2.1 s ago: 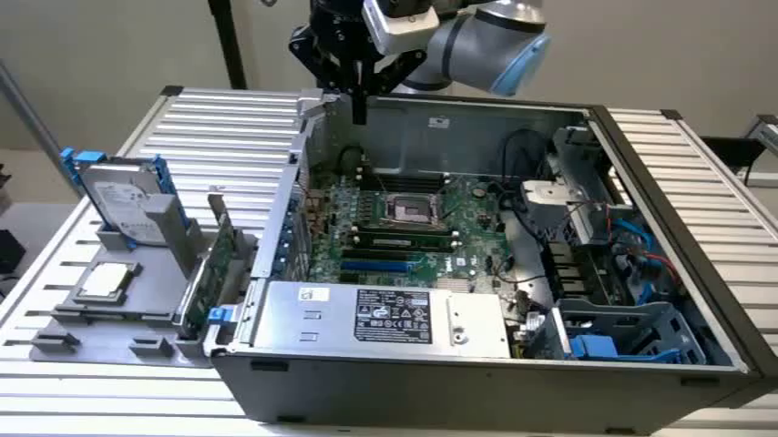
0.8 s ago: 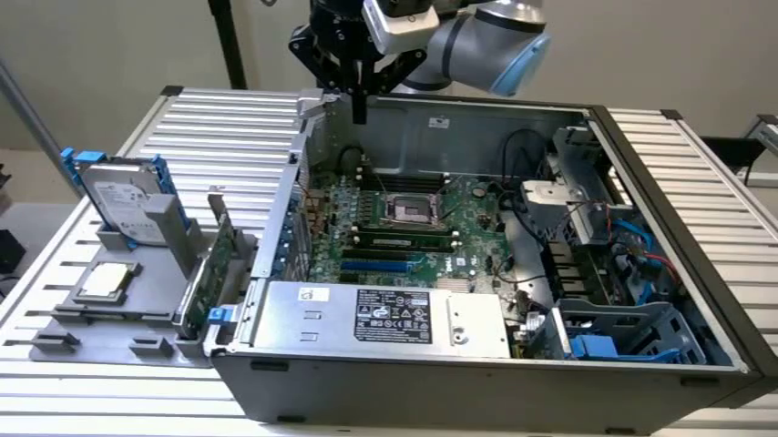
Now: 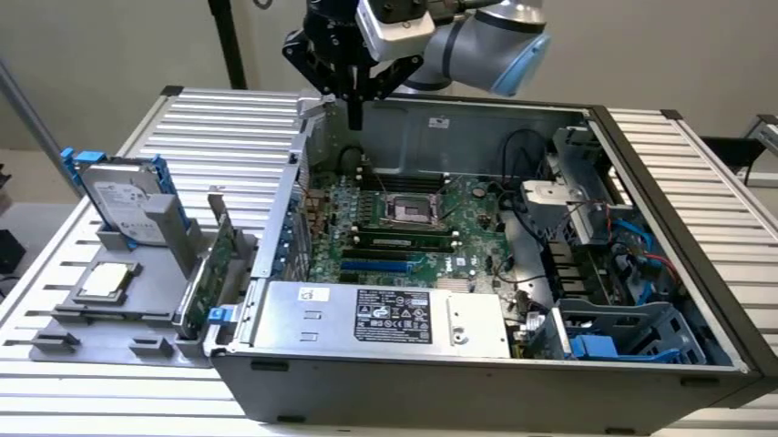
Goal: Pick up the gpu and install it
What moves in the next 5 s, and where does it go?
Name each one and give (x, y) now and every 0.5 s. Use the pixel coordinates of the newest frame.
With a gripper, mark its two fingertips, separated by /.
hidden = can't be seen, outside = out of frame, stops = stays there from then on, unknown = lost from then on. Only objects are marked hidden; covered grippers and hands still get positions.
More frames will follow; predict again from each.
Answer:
gripper: (354, 130)/(353, 130) (340, 135)/(340, 135) (321, 139)/(321, 139) (300, 142)/(299, 142) (278, 145)/(277, 145) (256, 148)/(255, 148) (238, 151)/(238, 151) (220, 154)/(219, 154) (198, 158)/(197, 157) (176, 161)/(176, 161) (162, 166)/(162, 166)

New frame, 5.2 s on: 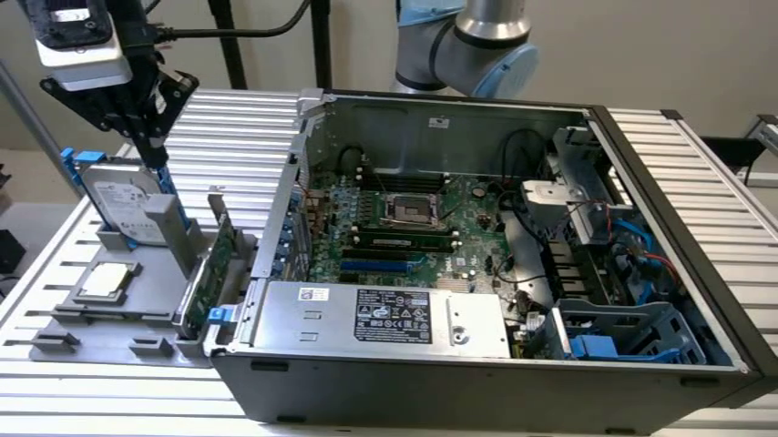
gripper: (159, 169)/(159, 169) (157, 174)/(156, 174) (157, 175)/(156, 174) (157, 175)/(156, 174) (160, 175)/(153, 174) (169, 175)/(143, 174) (176, 181)/(138, 179) (177, 191)/(140, 189) (179, 201)/(141, 199) (181, 210)/(144, 208) (187, 219)/(150, 217)

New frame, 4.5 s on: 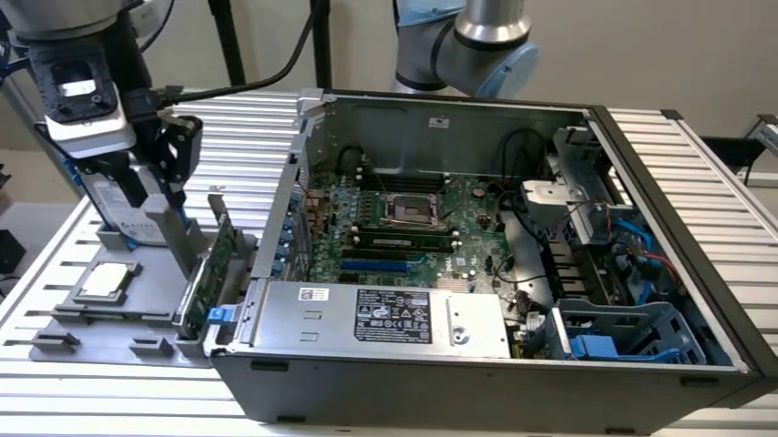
gripper: (181, 210)/(144, 208) (187, 219)/(150, 217) (194, 226)/(158, 225) (199, 233)/(164, 231) (202, 239)/(167, 237) (205, 245)/(170, 243) (207, 251)/(173, 249) (210, 256)/(176, 254) (213, 261)/(180, 259) (215, 266)/(183, 264) (218, 267)/(186, 265)

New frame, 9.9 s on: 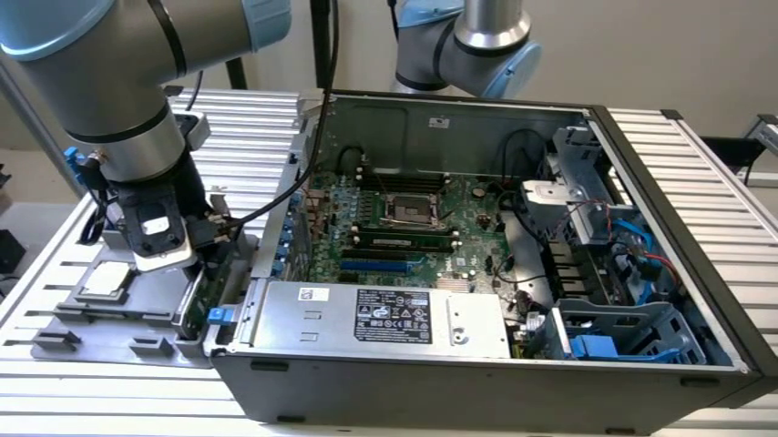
green graphics card: (209, 274) (209, 274) (209, 274) (209, 274) (208, 273) (207, 271) (202, 262) (197, 252) (192, 242) (195, 229) (198, 216)
gripper: (214, 277)/(201, 276) (214, 277)/(201, 276) (215, 277)/(200, 276) (214, 277)/(200, 276) (214, 277)/(200, 276) (213, 273)/(198, 273) (209, 264)/(194, 264) (203, 253)/(189, 252) (198, 240)/(183, 240) (195, 226)/(180, 226) (196, 211)/(179, 211)

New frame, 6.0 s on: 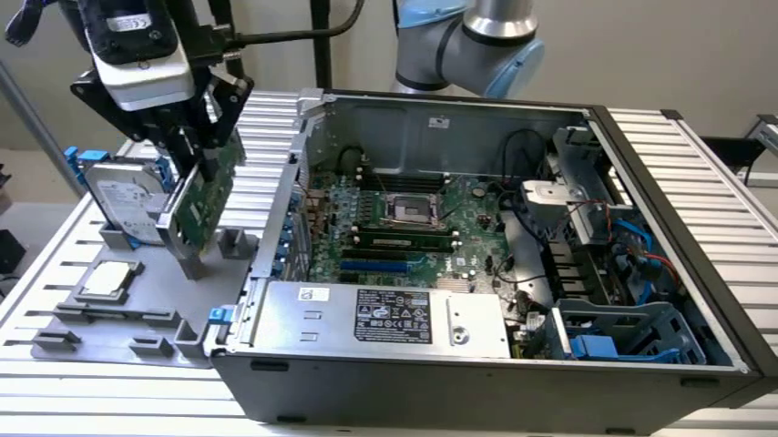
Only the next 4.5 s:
green graphics card: (204, 191) (218, 181) (238, 173) (259, 168) (291, 169) (315, 171) (337, 169) (358, 167) (371, 164) (378, 161)
gripper: (213, 178)/(195, 177) (231, 160)/(212, 159) (253, 146)/(233, 145) (279, 146)/(260, 145) (305, 146)/(286, 145) (331, 147)/(312, 146) (357, 147)/(338, 146) (374, 145)/(355, 144) (386, 141)/(367, 140) (397, 137)/(379, 136)

